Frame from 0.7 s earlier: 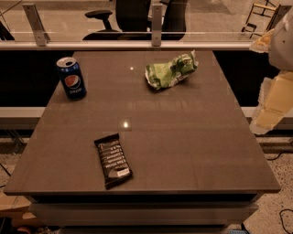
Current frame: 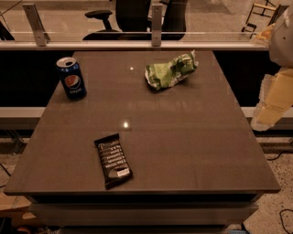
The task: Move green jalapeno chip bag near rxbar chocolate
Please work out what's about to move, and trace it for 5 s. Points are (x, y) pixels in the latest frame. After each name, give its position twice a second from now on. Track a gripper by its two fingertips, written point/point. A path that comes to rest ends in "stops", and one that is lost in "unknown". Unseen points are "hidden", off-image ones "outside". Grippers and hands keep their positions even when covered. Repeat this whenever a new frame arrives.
robot gripper with yellow fingers: (259, 127)/(252, 40) (255, 119)/(251, 23) (249, 103)/(249, 12) (241, 84)/(248, 3) (235, 71)/(238, 0) (229, 64)/(225, 0) (222, 63)/(214, 0) (214, 62)/(203, 1) (210, 62)/(196, 2) (208, 62)/(193, 4) (202, 68)/(187, 12)

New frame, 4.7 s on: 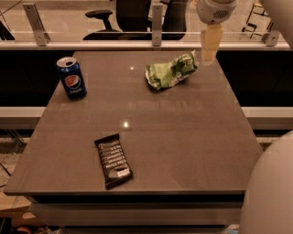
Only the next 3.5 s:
robot gripper with yellow fingers: (207, 63)/(192, 5) (199, 71)/(185, 16) (191, 79)/(178, 27) (184, 83)/(172, 38) (178, 81)/(169, 49) (172, 79)/(166, 59) (170, 76)/(166, 63) (169, 73)/(166, 63)

